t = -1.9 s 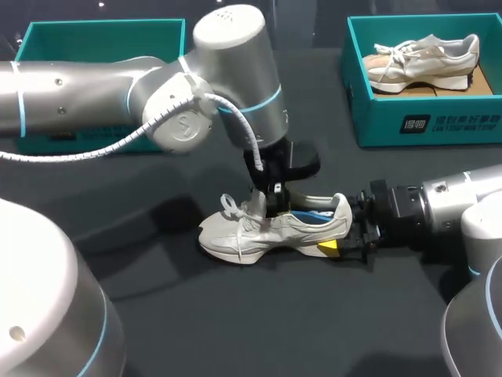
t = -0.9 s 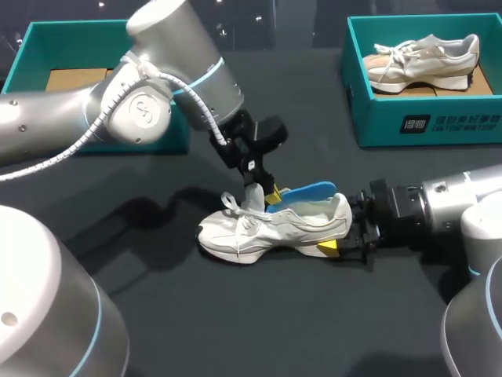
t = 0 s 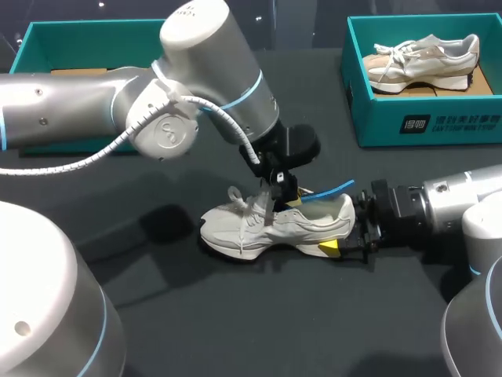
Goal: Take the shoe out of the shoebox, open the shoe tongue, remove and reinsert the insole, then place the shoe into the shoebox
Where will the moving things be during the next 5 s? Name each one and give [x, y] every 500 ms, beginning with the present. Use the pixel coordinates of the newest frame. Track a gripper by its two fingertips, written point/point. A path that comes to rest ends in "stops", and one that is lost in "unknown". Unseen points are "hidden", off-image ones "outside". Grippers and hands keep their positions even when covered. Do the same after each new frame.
blue and black insole: [287, 209] [285, 214] [285, 214] [285, 214] [290, 207] [300, 204] [303, 204] [302, 205] [312, 199] [326, 187] [342, 167]
robot's left gripper: [297, 203]/[297, 204] [297, 195]/[298, 212] [305, 196]/[306, 217] [316, 201]/[318, 217] [321, 196]/[321, 199] [336, 189]/[336, 191] [329, 192]/[331, 206] [321, 197]/[324, 212] [323, 202]/[324, 204] [341, 189]/[341, 191] [366, 166]/[366, 168]

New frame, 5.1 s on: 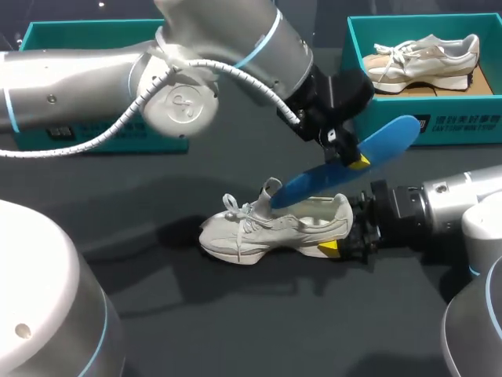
blue and black insole: [345, 163] [358, 136] [339, 120] [320, 105] [303, 103] [290, 120] [281, 129] stops
robot's left gripper: [364, 164]/[365, 166] [378, 134]/[378, 136] [360, 83]/[361, 84] [341, 87]/[341, 88] [318, 90]/[318, 92] [303, 107]/[303, 109] [296, 118]/[296, 120] stops
robot's right gripper: [319, 247]/[317, 217] [319, 247]/[317, 217] [319, 247]/[317, 217] [319, 247]/[317, 217] [319, 247]/[317, 217] [319, 247]/[317, 217] [319, 247]/[317, 217] [332, 250]/[330, 217] [353, 244]/[354, 214] [350, 236]/[353, 206] [345, 232]/[353, 201]

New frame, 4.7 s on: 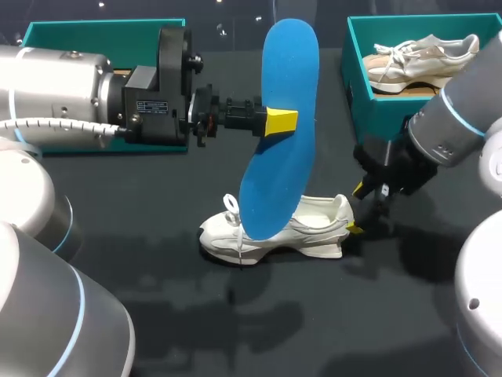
white sneaker: [277, 229] [277, 229] [277, 229] [277, 229] [277, 229] [277, 228] [277, 223] [276, 217] [273, 207] [280, 205] [283, 209]
robot's right gripper: [350, 230]/[356, 200] [342, 232]/[349, 200] [327, 223]/[331, 189] [308, 218]/[308, 183] [296, 225]/[295, 192] [295, 216]/[295, 209] [298, 209]/[298, 207] [300, 206]/[300, 205] [292, 203]/[293, 202] [299, 202]/[300, 202] [296, 209]/[297, 209]

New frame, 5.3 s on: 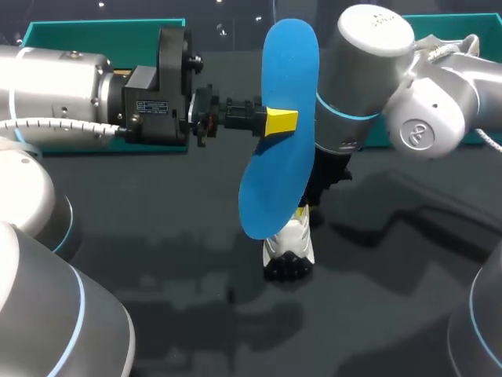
blue and black insole: [281, 130] [281, 130] [281, 130] [281, 128] [279, 112] [278, 87] [287, 84] [281, 92] [274, 100] [271, 110] [275, 117]
robot's left gripper: [296, 118]/[296, 120] [296, 118]/[296, 120] [296, 118]/[296, 120] [296, 118]/[296, 120] [293, 109]/[293, 111] [289, 93]/[290, 97] [284, 94]/[284, 98] [288, 99]/[287, 102] [282, 111]/[281, 113] [284, 117]/[283, 120] [287, 127]/[287, 129]
robot's right gripper: [296, 213]/[298, 213] [298, 222]/[300, 222] [287, 212]/[311, 215] [301, 196]/[335, 209] [320, 160]/[344, 185] [328, 158]/[347, 186] [338, 120]/[350, 155] [341, 102]/[349, 140] [338, 79]/[341, 121] [330, 76]/[334, 117] [307, 82]/[311, 118]

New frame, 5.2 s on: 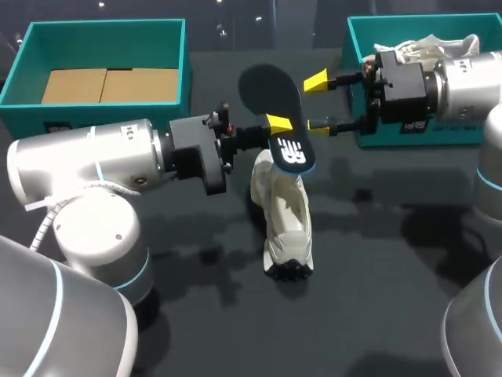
blue and black insole: [278, 119] [285, 123] [287, 125] [290, 127] [293, 129] [293, 127] [296, 128] [299, 135] [299, 149] stops
robot's left gripper: [290, 128]/[290, 130] [297, 133]/[296, 135] [301, 137]/[300, 139] [304, 138]/[303, 140] [305, 140]/[305, 141] [305, 139]/[304, 142] [278, 110]/[266, 134] [251, 102]/[229, 128] [239, 77]/[212, 104] [253, 65]/[220, 91] [298, 59]/[252, 80]
robot's right gripper: [303, 88]/[307, 122] [297, 98]/[300, 125] [293, 106]/[296, 122] [291, 112]/[292, 123] [287, 114]/[288, 122] [285, 118]/[285, 120] [290, 121]/[290, 122] [293, 123]/[293, 125] [292, 143]/[292, 145] stops

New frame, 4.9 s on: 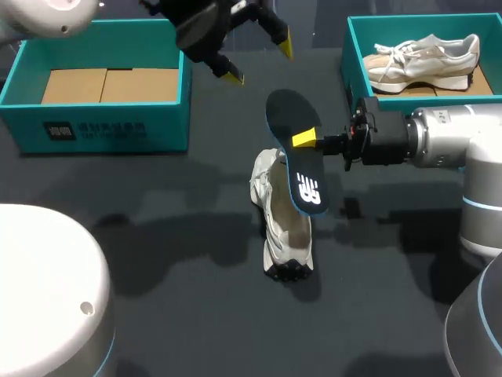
blue and black insole: [298, 152] [298, 152] [298, 152] [298, 152] [298, 152] [298, 152] [298, 152] [297, 150] [290, 151] [285, 153] [282, 152]
robot's left gripper: [288, 57]/[245, 80] [320, 64]/[270, 80] [327, 72]/[277, 81] [321, 59]/[271, 74] [285, 68]/[240, 92] [272, 74]/[235, 106] [261, 77]/[236, 115] [264, 100]/[247, 138] [273, 107]/[263, 144] [283, 120]/[280, 140] [288, 124]/[286, 138]
robot's right gripper: [292, 142]/[292, 144] [292, 142]/[292, 144] [292, 143]/[292, 144] [292, 142]/[292, 144] [292, 142]/[291, 144] [292, 142]/[291, 144] [292, 142]/[291, 144] [292, 140]/[292, 142] [284, 139]/[284, 141] [279, 143]/[279, 145] [275, 142]/[275, 144]

